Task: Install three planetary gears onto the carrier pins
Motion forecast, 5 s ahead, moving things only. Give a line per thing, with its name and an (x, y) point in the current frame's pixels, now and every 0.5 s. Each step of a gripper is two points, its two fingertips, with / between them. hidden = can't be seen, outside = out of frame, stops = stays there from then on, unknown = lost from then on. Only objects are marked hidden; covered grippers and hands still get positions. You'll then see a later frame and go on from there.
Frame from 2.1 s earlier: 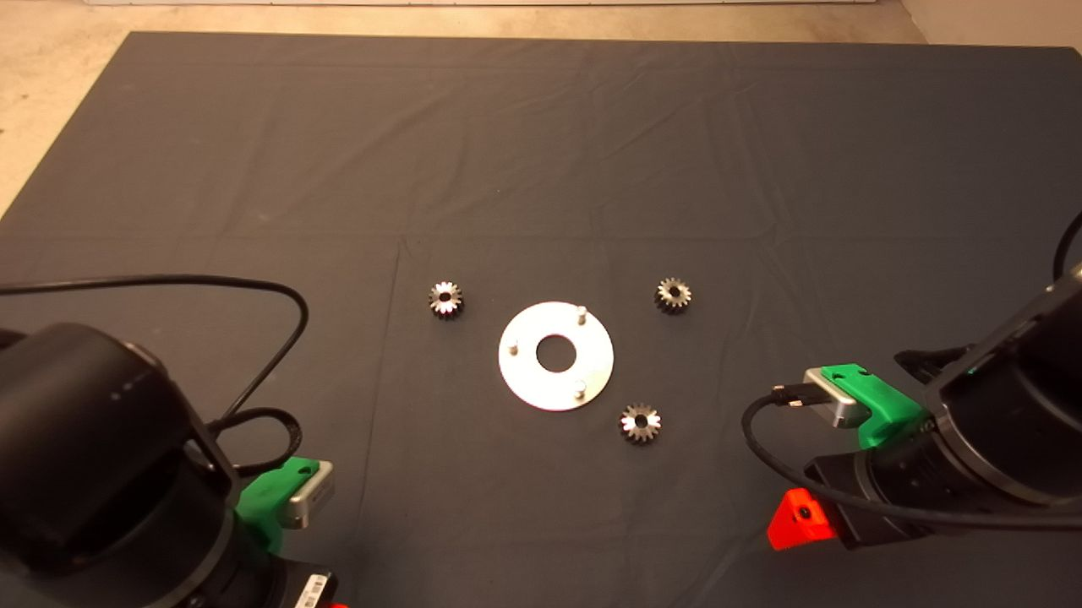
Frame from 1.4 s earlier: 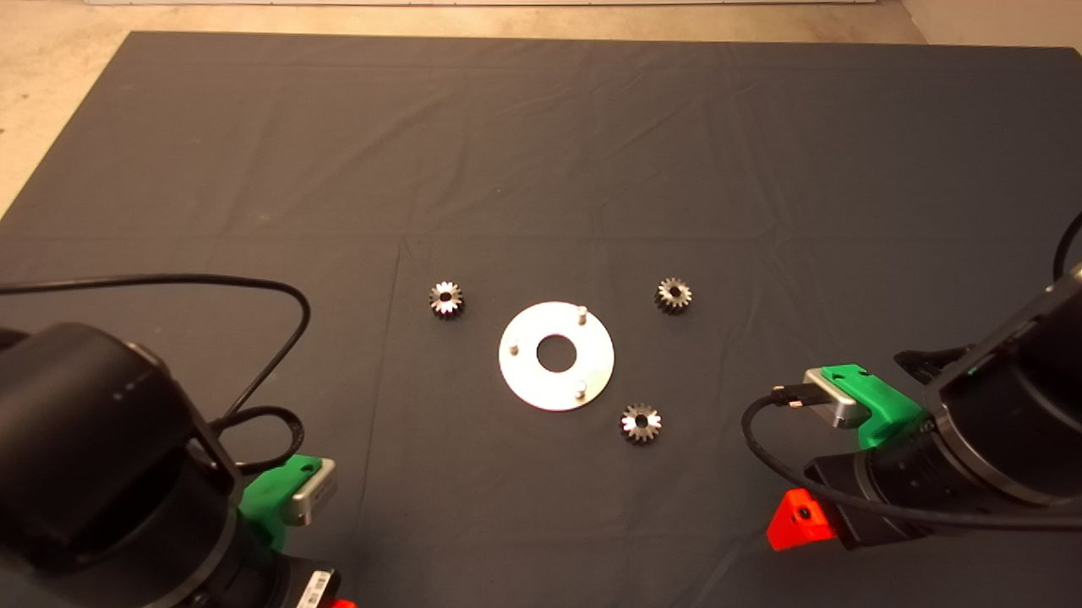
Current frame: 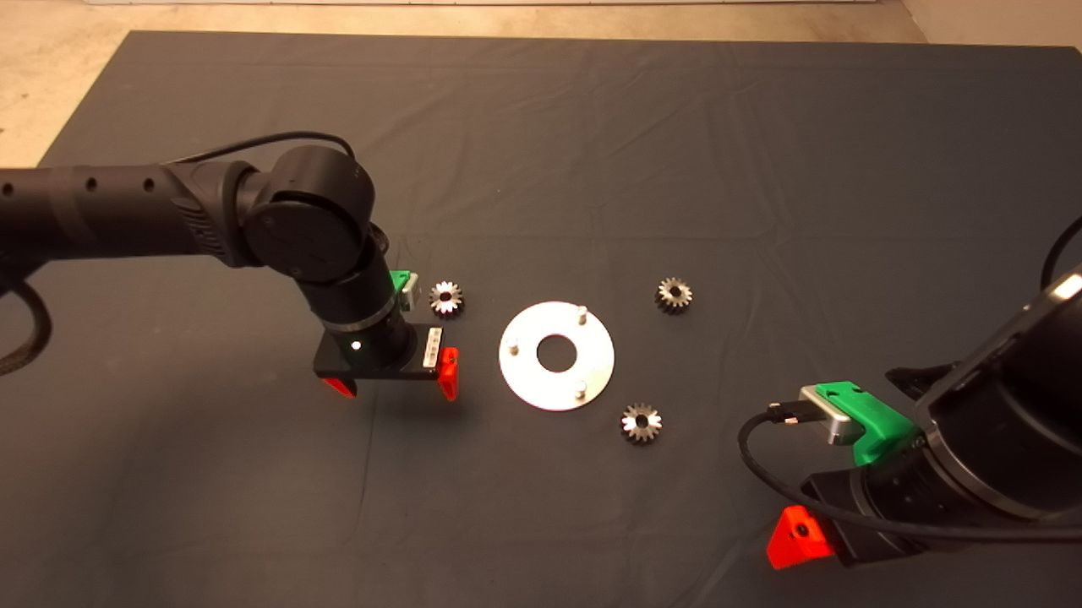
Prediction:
robot's left gripper: (363, 397)/(448, 394) (395, 350)/(472, 346) (411, 330)/(480, 329) (408, 313)/(470, 312) (413, 306)/(470, 304) (420, 304)/(470, 303) (430, 303)/(476, 302) (434, 305)/(472, 304) (426, 307)/(461, 306) stops

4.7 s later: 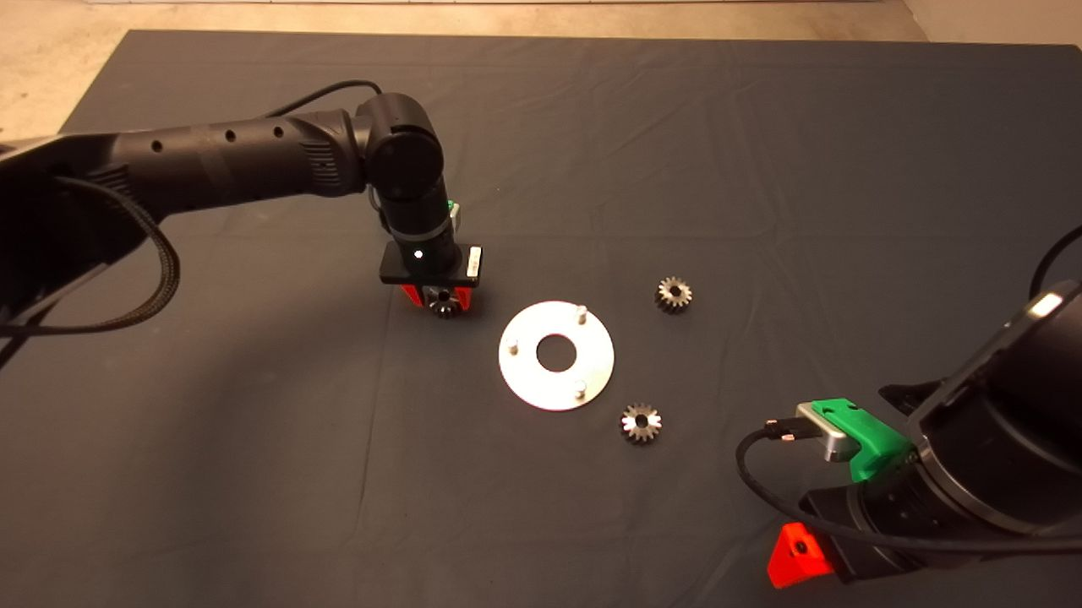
small steel gear: (443, 299) (443, 299) (443, 299) (443, 299) (438, 295) (432, 290) (437, 302) (445, 318) (455, 333) (479, 337) (484, 345)
robot's left gripper: (430, 306)/(462, 306) (435, 306)/(462, 306) (434, 305)/(459, 305) (436, 305)/(458, 305) (439, 309)/(458, 309) (425, 301)/(444, 302) (429, 304)/(449, 304) (444, 337)/(465, 337) (447, 338)/(468, 338) (476, 343)/(496, 344) (478, 352)/(499, 353)
robot's right gripper: (781, 577)/(891, 564) (781, 577)/(891, 564) (781, 577)/(891, 564) (782, 576)/(892, 564) (805, 560)/(919, 561) (813, 554)/(929, 560) (818, 552)/(935, 560) (826, 548)/(944, 560) stops

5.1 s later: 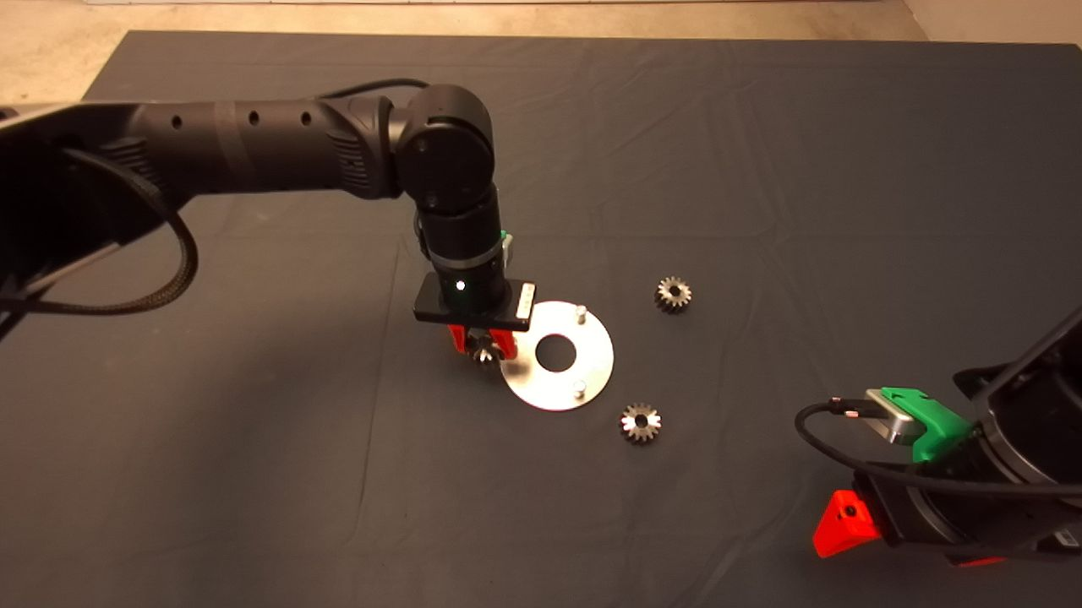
small steel gear: (485, 346) (492, 345) (499, 341) (511, 344) (510, 345) (501, 343) (502, 343) (503, 343) (504, 340) (508, 336) (513, 338)
robot's left gripper: (479, 356)/(499, 357) (488, 347)/(507, 347) (492, 346)/(511, 347) (517, 349)/(536, 350) (498, 346)/(517, 348) (493, 345)/(512, 347) (494, 345)/(513, 347) (495, 345)/(513, 347) (496, 341)/(514, 343) (504, 337)/(522, 339) (508, 338)/(527, 340)

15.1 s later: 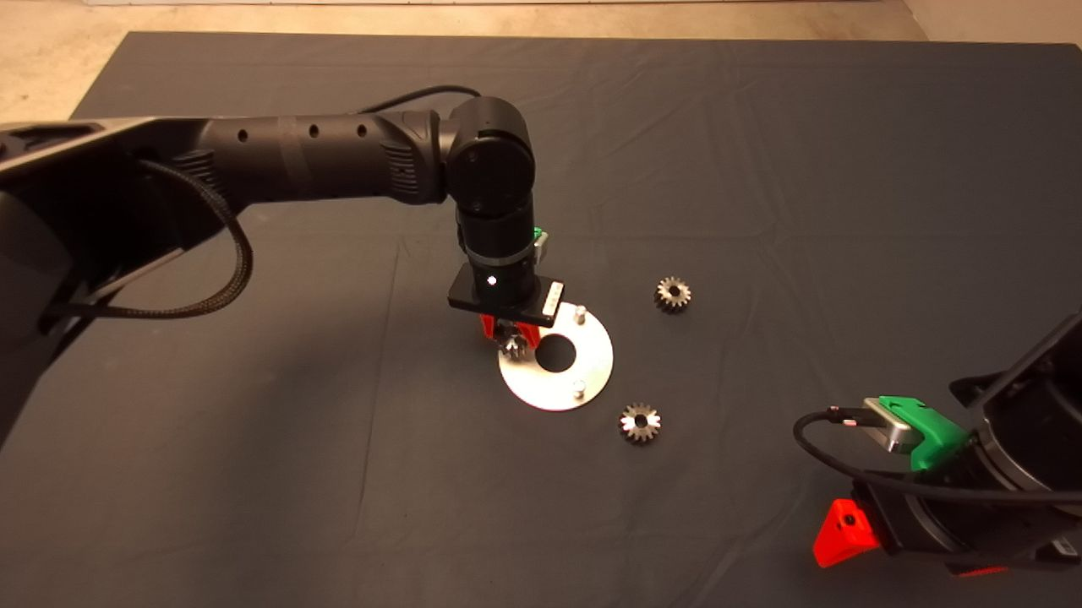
robot's left gripper: (503, 340)/(520, 343) (493, 345)/(510, 348) (492, 345)/(510, 348) (489, 344)/(509, 348) (487, 345)/(513, 350) (481, 330)/(515, 337) (376, 287)/(421, 291) (244, 373)/(308, 376) (161, 500)/(251, 502) (112, 556)/(223, 553) (106, 562)/(224, 557)
robot's right gripper: (827, 557)/(946, 570) (827, 557)/(946, 570) (827, 557)/(946, 570) (827, 557)/(946, 570) (827, 557)/(946, 570) (827, 557)/(946, 570) (828, 556)/(947, 570) (815, 534)/(925, 541) (777, 413)/(864, 410) (712, 324)/(787, 313) (691, 290)/(764, 275)

